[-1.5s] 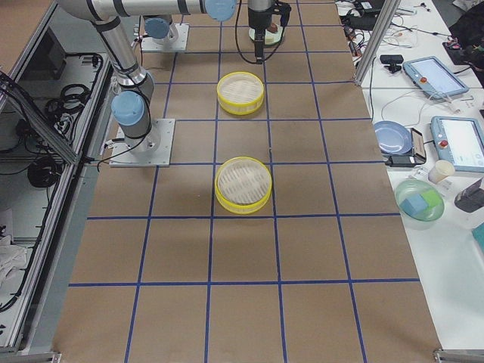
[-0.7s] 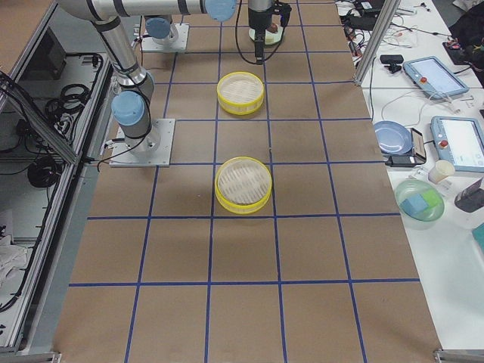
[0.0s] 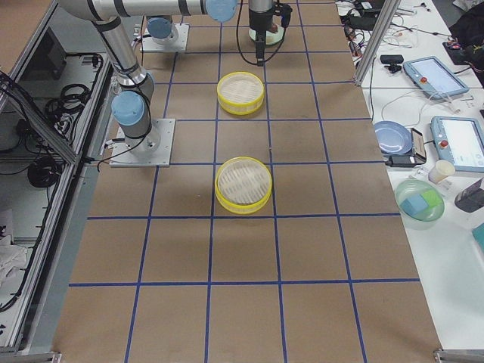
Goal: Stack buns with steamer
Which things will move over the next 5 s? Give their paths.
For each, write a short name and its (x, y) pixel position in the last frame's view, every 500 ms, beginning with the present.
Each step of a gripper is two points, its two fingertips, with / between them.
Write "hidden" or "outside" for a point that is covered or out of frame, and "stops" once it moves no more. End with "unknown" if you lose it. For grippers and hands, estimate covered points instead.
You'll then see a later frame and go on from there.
yellow steamer tray: (243, 185) (243, 185) (243, 185) (243, 185) (243, 185) (243, 185) (243, 185) (243, 185) (243, 185) (243, 185) (246, 162)
white bun: hidden hidden hidden hidden hidden hidden hidden (258, 45) (250, 61) (243, 78) hidden
right gripper: (260, 66)/(260, 61) (260, 66)/(260, 62) (261, 67)/(261, 62) (261, 69)/(261, 64) (263, 75)/(263, 69) (263, 109)/(263, 103) (262, 166)/(262, 159) (261, 205)/(261, 197) (259, 208)/(259, 202) (257, 212)/(257, 206) (256, 188)/(256, 183)
left gripper: outside outside outside outside (261, 35)/(261, 30) (261, 36)/(261, 31) (260, 38)/(260, 33) (258, 44)/(258, 39) (251, 57)/(251, 52) (244, 70)/(244, 65) outside

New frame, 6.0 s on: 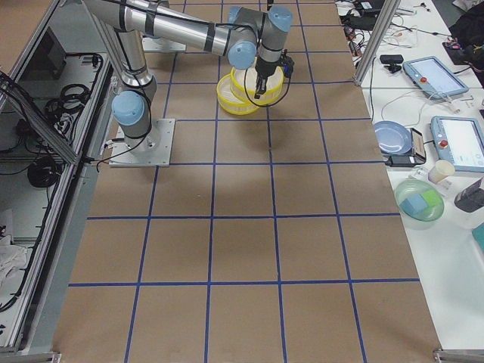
yellow steamer tray: (257, 82) (244, 82) stops
brown bun: hidden (272, 28) (272, 28) (272, 28) (272, 28) (272, 28) (272, 28) (268, 30) (263, 31) (256, 39) (247, 53)
right gripper: (257, 98)/(258, 95) (247, 98)/(248, 94) (245, 98)/(246, 94) (245, 99)/(246, 94) (248, 90)/(249, 85) (257, 68)/(258, 64) (266, 46)/(266, 42) (268, 42)/(268, 37) (270, 39)/(270, 35) stops
left gripper: outside outside outside outside (269, 24)/(269, 19) (270, 26)/(270, 22) (271, 28)/(271, 24) (267, 30)/(267, 26) (263, 32)/(263, 27) (256, 39)/(256, 35) (247, 53)/(247, 48)

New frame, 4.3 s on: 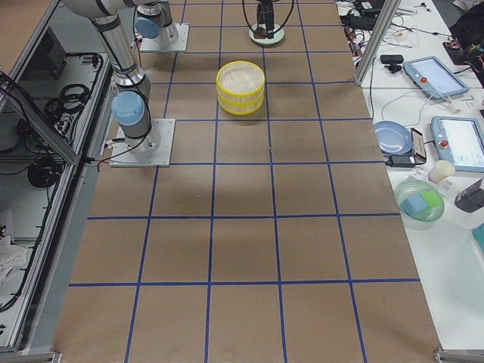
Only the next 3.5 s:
brown bun: (260, 33) (249, 50) (245, 56) (243, 62) (241, 67) (239, 72) stops
left gripper: (260, 33)/(260, 28) (249, 50)/(249, 45) (245, 56)/(246, 52) (244, 61)/(244, 56) outside outside outside outside

